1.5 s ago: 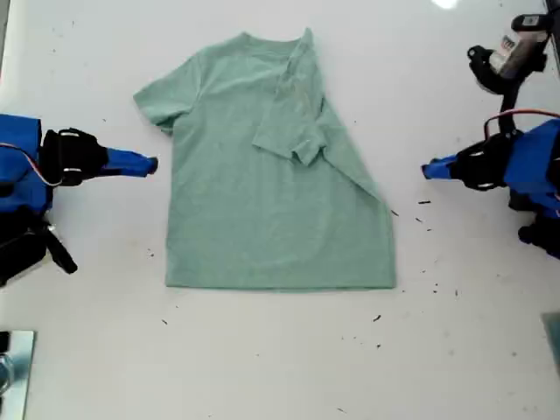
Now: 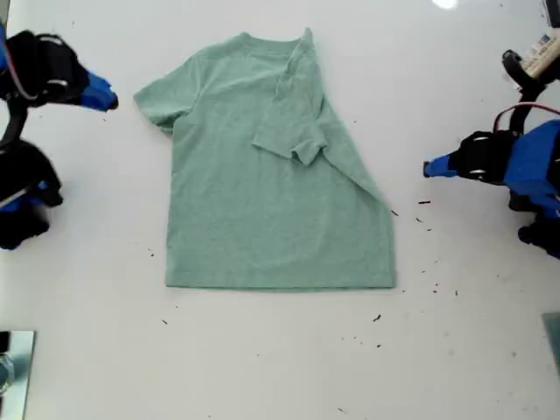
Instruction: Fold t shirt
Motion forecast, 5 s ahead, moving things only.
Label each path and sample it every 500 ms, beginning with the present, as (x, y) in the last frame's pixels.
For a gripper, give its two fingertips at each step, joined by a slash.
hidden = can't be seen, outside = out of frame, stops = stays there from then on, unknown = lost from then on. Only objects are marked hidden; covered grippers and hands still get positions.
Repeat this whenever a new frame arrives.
robot's left gripper: (119, 105)/(119, 105) (124, 71)/(149, 66) (145, 93)/(167, 89) (155, 93)/(157, 92) (176, 41)/(176, 41) (277, 89)/(277, 89) (266, 58)/(286, 59) (169, 133)/(170, 133) (151, 159)/(151, 159) stops
robot's right gripper: (434, 172)/(431, 172) (433, 173)/(431, 173) (433, 173)/(431, 173) (433, 173)/(431, 173) (433, 173)/(431, 173) (433, 173)/(431, 173) (433, 174)/(431, 174) (433, 174)/(431, 174) (434, 174)/(432, 174) (401, 186)/(368, 195) (397, 233)/(365, 241)

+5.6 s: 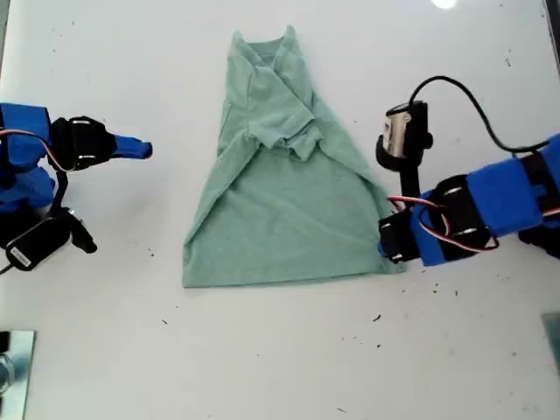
green t-shirt: (285, 182) (281, 181) (278, 180) (277, 179) (277, 179) (277, 179) (277, 179) (277, 179) (269, 176) (266, 172) (279, 172)
robot's left gripper: (150, 155)/(150, 155) (150, 155)/(150, 155) (150, 155)/(150, 155) (150, 155)/(150, 155) (150, 155)/(150, 155) (142, 181)/(142, 181) (178, 233)/(191, 237) (195, 247)/(217, 255) (191, 233)/(191, 233) (221, 227)/(221, 227) (311, 251)/(327, 264)
robot's right gripper: (394, 246)/(393, 246) (405, 229)/(404, 229) (311, 249)/(311, 249) (292, 248)/(263, 269) (411, 165)/(407, 166) (439, 170)/(436, 171) (438, 169)/(435, 170) stops

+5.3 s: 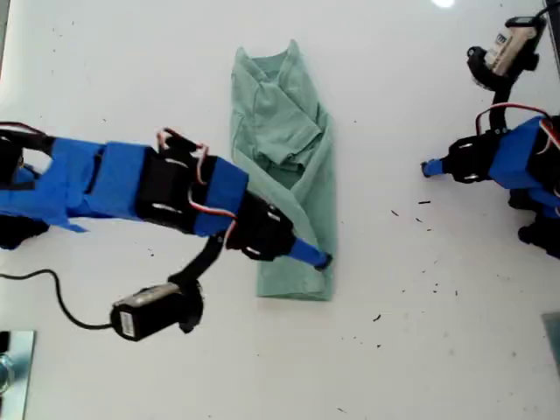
green t-shirt: (287, 171) (287, 171) (287, 171) (287, 171) (287, 174) (286, 192) (286, 211) (283, 215) (277, 176) stops
robot's left gripper: (298, 240)/(318, 256) (178, 172)/(178, 172) (147, 179)/(147, 179) (235, 219)/(241, 221) (248, 237)/(275, 251) (269, 252)/(278, 258) (275, 281)/(275, 282) (271, 297)/(271, 297) (260, 151)/(280, 154) (149, 75)/(162, 64) (143, 156)/(143, 156)
robot's right gripper: (435, 166)/(432, 167) (435, 166)/(432, 167) (437, 172)/(435, 173) (364, 200)/(355, 205) (344, 237)/(310, 257) (328, 261)/(317, 267) (318, 280)/(316, 281) (313, 265)/(312, 267) (311, 115)/(283, 119) (465, 35)/(444, 24) (438, 153)/(430, 153)

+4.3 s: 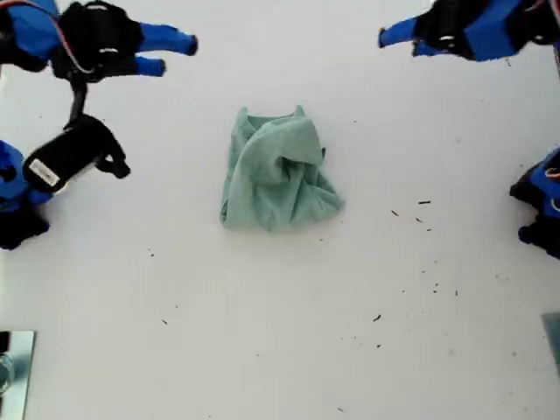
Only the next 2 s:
robot's left gripper: (185, 70)/(203, 59) (130, 124)/(131, 122) (151, 174)/(151, 174) stops
robot's right gripper: (407, 40)/(386, 31) (454, 119)/(440, 117) (396, 181)/(395, 182) (310, 260)/(308, 263) (315, 51)/(312, 52)

